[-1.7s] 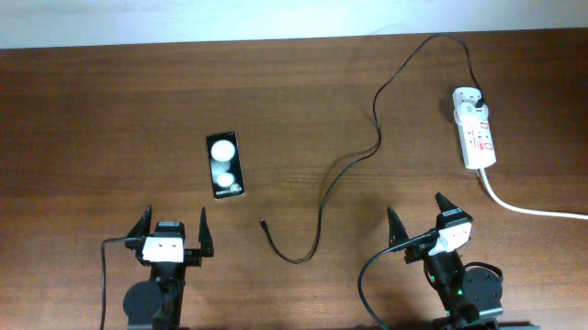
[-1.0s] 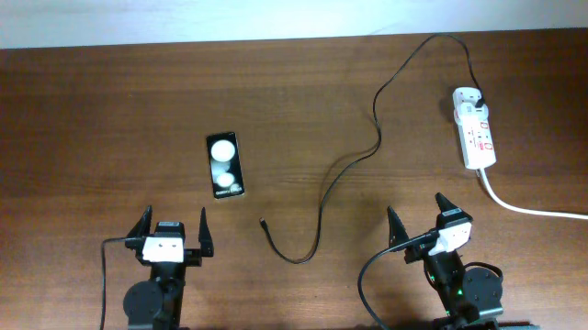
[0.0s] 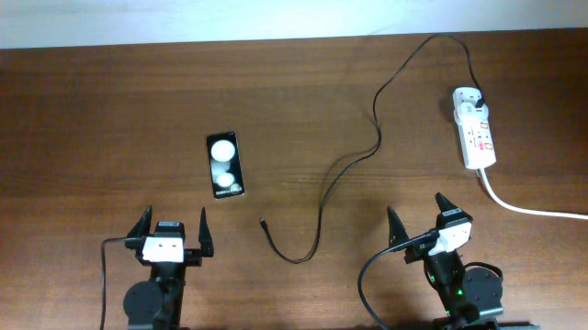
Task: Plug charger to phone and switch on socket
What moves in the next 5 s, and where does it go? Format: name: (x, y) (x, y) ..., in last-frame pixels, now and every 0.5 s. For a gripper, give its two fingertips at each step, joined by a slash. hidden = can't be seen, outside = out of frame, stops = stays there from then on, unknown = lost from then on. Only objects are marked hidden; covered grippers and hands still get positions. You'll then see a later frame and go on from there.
robot's left gripper: (151, 208)/(202, 209) (151, 208)/(202, 209) (151, 208)/(202, 209) (151, 208)/(202, 209) (151, 208)/(202, 209) (137, 198)/(192, 198) (81, 152)/(159, 162) (142, 95)/(195, 98) (211, 115)/(211, 115) (210, 156)/(251, 152) (209, 169)/(249, 164)

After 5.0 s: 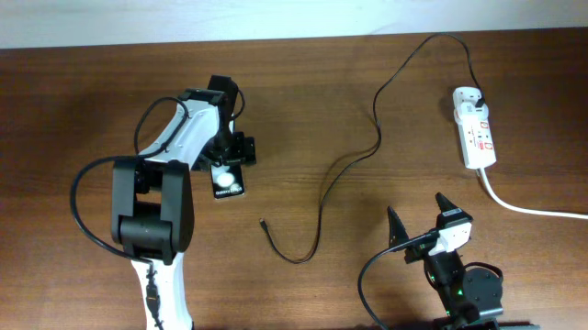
black smartphone: (225, 165) (225, 165) (225, 165) (225, 165) (225, 165) (225, 165) (235, 166) (244, 168) (250, 169) stops
robot's left gripper: (209, 169)/(249, 164) (209, 168)/(249, 163) (210, 167)/(249, 162) (209, 168)/(248, 163) (209, 168)/(247, 161) (212, 171)/(245, 166) (228, 173)/(268, 171) (235, 175)/(265, 173) (236, 172)/(267, 170) (211, 140)/(254, 133) (232, 171)/(271, 168)

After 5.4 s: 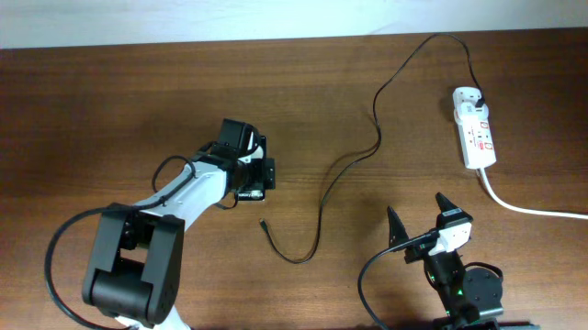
black smartphone: (250, 169) (250, 169) (250, 169) (254, 168) (254, 168) (234, 158) (253, 160) (256, 159) (257, 159) (255, 156) (254, 165)
robot's left gripper: (232, 178)/(271, 176) (226, 140)/(269, 139) (236, 170)/(275, 171) (236, 169)/(275, 169) (240, 170)/(271, 168) (220, 162)/(251, 156) (240, 164)/(269, 157) (243, 163)/(272, 156) (247, 163)/(275, 155) (245, 161)/(272, 152) (243, 164)/(278, 153)
robot's right gripper: (391, 208)/(436, 195) (391, 207)/(436, 195) (391, 207)/(436, 195) (391, 207)/(436, 195) (391, 207)/(436, 195) (391, 207)/(436, 195) (374, 215)/(411, 192) (308, 167)/(332, 168) (271, 163)/(292, 168) (261, 167)/(277, 170) (262, 176)/(264, 177)

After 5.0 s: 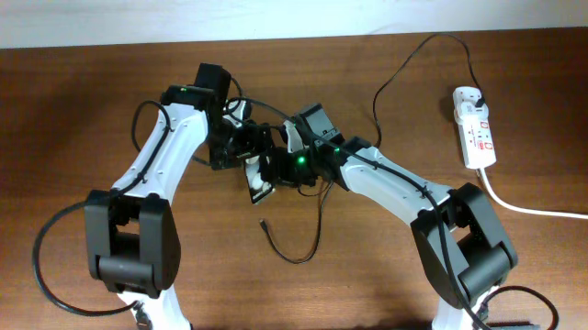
black smartphone: (254, 165) (250, 107) (245, 117) (241, 126) (235, 164) (237, 177) (230, 176) (207, 148) (205, 143) (203, 138) (199, 132)
robot's left gripper: (243, 164)/(278, 153) (247, 113)/(264, 109) (258, 92)/(258, 92) (256, 111)/(256, 111) (230, 165)/(231, 165) (239, 176)/(239, 176) (238, 178)/(239, 178) (201, 141)/(201, 141) (204, 140)/(205, 139) (205, 137)/(205, 137) (192, 110)/(192, 110)
robot's right gripper: (262, 176)/(264, 177) (263, 125)/(264, 125) (263, 124)/(264, 124) (258, 130)/(261, 128) (305, 199)/(325, 196) (310, 198)/(331, 193) (304, 204)/(324, 198) (254, 238)/(270, 223) (265, 236)/(268, 234) (271, 240)/(275, 238) (260, 211)/(260, 210)

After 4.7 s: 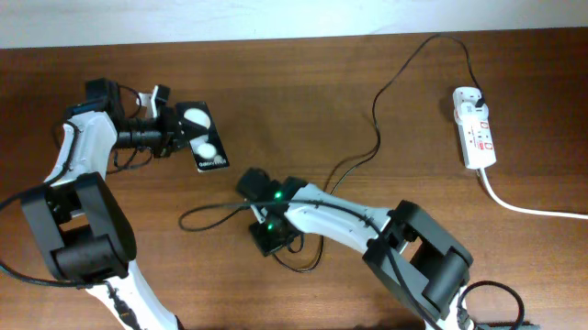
black smartphone: (202, 137) (197, 128) (192, 120) (189, 116) (188, 118) (186, 118) (184, 113) (183, 107) (193, 114) (220, 140) (249, 161)
black charging cable: (375, 153) (365, 146) (355, 138) (349, 134) (349, 134) (349, 133) (349, 131) (348, 129) (351, 132) (358, 140) (366, 144)
robot's left gripper: (205, 130)/(205, 129) (192, 106)/(192, 106) (193, 108)/(193, 108) (192, 109)/(193, 109) (192, 111)/(192, 111) (190, 112)/(190, 111) (192, 107)/(192, 106) (190, 103)/(190, 103) (193, 102)/(193, 101) (228, 132)/(228, 132) (253, 155)/(254, 155)
robot's right gripper: (268, 246)/(268, 246) (241, 197)/(241, 197) (217, 186)/(217, 186) (217, 178)/(218, 178) (217, 178)/(218, 178) (218, 175)/(218, 175) (215, 168)/(215, 168) (213, 161)/(213, 161) (210, 154)/(218, 150) (307, 161)/(340, 163) (333, 171)/(372, 171)

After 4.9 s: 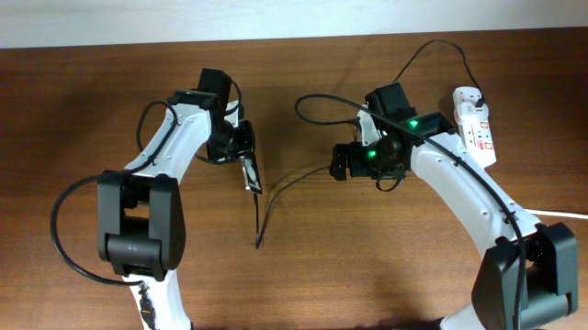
robot's left gripper: (250, 156)/(251, 155) (249, 160)/(256, 158) (245, 161)/(257, 158) (243, 161)/(258, 157) (228, 157)/(249, 149) (188, 153)/(221, 133) stops
robot's right gripper: (332, 171)/(372, 171) (333, 171)/(372, 171) (333, 171)/(372, 171) (333, 171)/(372, 171) (333, 171)/(372, 171) (383, 132)/(394, 133) (525, 114)/(568, 140) (491, 128)/(524, 152) (484, 126)/(517, 149) (485, 121)/(519, 143) (474, 129)/(507, 152)

